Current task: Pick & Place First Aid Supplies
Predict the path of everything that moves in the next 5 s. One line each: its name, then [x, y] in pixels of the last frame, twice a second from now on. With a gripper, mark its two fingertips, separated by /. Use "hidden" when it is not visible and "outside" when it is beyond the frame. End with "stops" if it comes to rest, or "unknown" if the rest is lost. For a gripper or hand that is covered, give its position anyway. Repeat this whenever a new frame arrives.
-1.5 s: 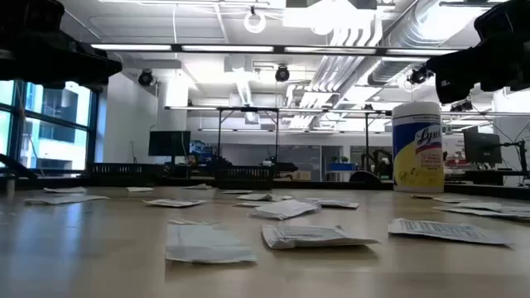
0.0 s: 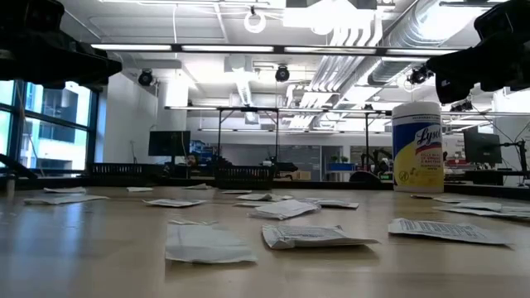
robot's right gripper: [428, 66]/[427, 67] [428, 66]/[427, 67] [426, 67]/[425, 68] [418, 38]/[418, 39] [400, 69]/[400, 69] [379, 78]/[379, 78] [427, 118]/[427, 119] [528, 177]/[511, 178] outside outside/[520, 214] outside/[513, 226]

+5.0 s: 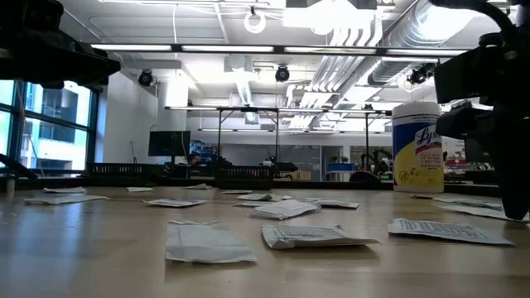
white first aid packet: [486, 213] [430, 188] [375, 163] [319, 137] [264, 139] [251, 158] hidden hidden hidden hidden hidden
robot's left gripper: [116, 70]/[101, 68] [92, 7]/outside [92, 2]/outside [128, 44]/[117, 37] [140, 61]/[134, 57] [142, 64]/[137, 60] [142, 65]/[137, 60] [142, 65]/[137, 60] [142, 65]/[138, 60] [143, 61]/[141, 56] [143, 53]/[141, 48]
robot's right gripper: outside/[513, 226] [518, 226]/[516, 225] [443, 154]/[443, 154] [304, 114]/[304, 114] [251, 125]/[251, 125] [247, 144]/[247, 144] [245, 155]/[248, 156] [259, 127]/[267, 130] [366, 118]/[372, 115] [499, 178]/[497, 172] [486, 212]/[486, 207]

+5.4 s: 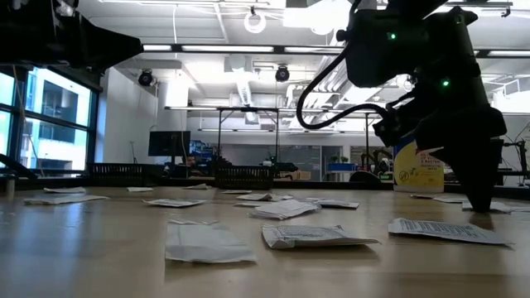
white first aid packet: [486, 206] [485, 205] [441, 195] [380, 167] [318, 138] [273, 124] [264, 147] [262, 165] hidden hidden hidden
flat white bandage packet: [515, 209] [515, 209] [494, 208] [468, 207] [441, 207] [436, 207] stops
robot's left gripper: [143, 51]/[140, 46] [140, 45]/[135, 39] [133, 42]/[122, 35] [151, 57]/[141, 54] [189, 77]/[183, 77] [189, 97]/[186, 100] stops
robot's right gripper: [480, 212]/[481, 207] [477, 211]/[477, 211] [437, 184]/[437, 184] [365, 128]/[365, 128] [311, 109]/[311, 110] [260, 104]/[260, 104] [261, 133]/[261, 133] [259, 154]/[259, 154] [245, 142]/[252, 149] [288, 118]/[299, 123] [386, 152]/[402, 153]

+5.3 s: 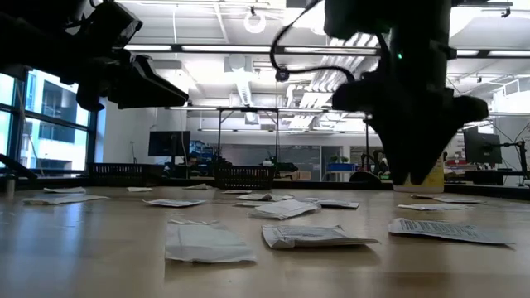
flat white bandage packet: [436, 207] [436, 207] [438, 207] [372, 168] [306, 130] [277, 127] [274, 148] [272, 161] [272, 162] [272, 164] hidden
robot's left gripper: [188, 98]/[185, 102] [188, 98]/[185, 102] [188, 98]/[185, 102] [191, 85]/[187, 87] [192, 84]/[188, 85] [191, 85]/[188, 87] stops
robot's right gripper: [402, 186]/[418, 185] [404, 214]/[419, 211] [413, 215]/[416, 214] [397, 185]/[397, 185] [324, 120]/[324, 120] [247, 110]/[248, 110] [264, 140]/[264, 140] [266, 152]/[266, 152] [269, 154]/[269, 154] [266, 154]/[268, 155] [248, 138]/[254, 141]

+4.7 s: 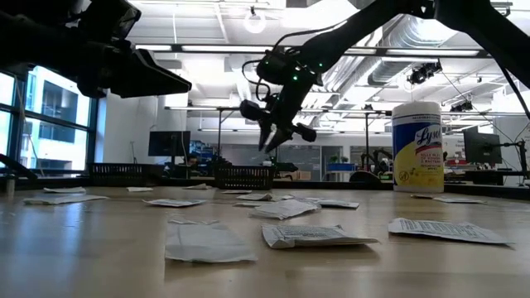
long white bandage packet: hidden hidden hidden hidden hidden hidden hidden hidden [490, 132] [336, 127] [250, 140]
robot's left gripper: [192, 86]/[189, 88] [191, 89]/[188, 91] [191, 88]/[189, 91] [192, 86]/[189, 89] [194, 79]/[191, 81] [193, 79]/[191, 81] [194, 79]/[191, 81] [194, 79]/[191, 81] [193, 79]/[191, 81] [188, 77]/[185, 77] [187, 78]/[184, 77]
robot's right gripper: [258, 149]/[264, 151] [254, 124]/[260, 127] [326, 86]/[335, 90] outside outside outside outside outside [449, 111]/[449, 111] [256, 107]/[257, 107] [250, 125]/[250, 125]

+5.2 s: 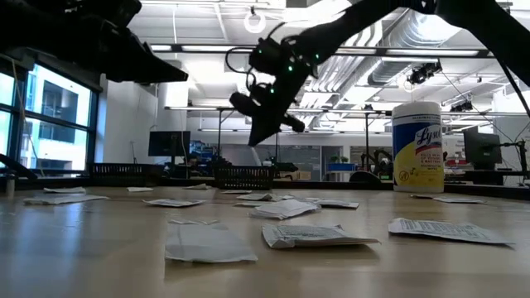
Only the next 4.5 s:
robot's right gripper: [250, 144]/[250, 144] [248, 150]/[254, 153] [278, 106]/[288, 110] [513, 119]/outside outside outside outside outside outside outside

